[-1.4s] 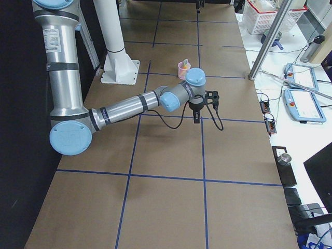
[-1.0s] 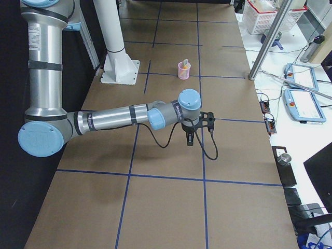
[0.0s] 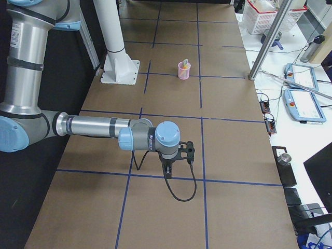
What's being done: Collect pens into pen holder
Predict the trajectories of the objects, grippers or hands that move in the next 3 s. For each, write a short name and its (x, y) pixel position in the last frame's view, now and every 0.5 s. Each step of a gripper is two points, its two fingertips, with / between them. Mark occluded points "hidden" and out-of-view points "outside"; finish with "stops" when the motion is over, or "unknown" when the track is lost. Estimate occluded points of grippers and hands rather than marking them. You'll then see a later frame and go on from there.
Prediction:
robot's right gripper: (168, 156)/(169, 174) (163, 156)/(163, 174) (160, 155)/(160, 173) stops

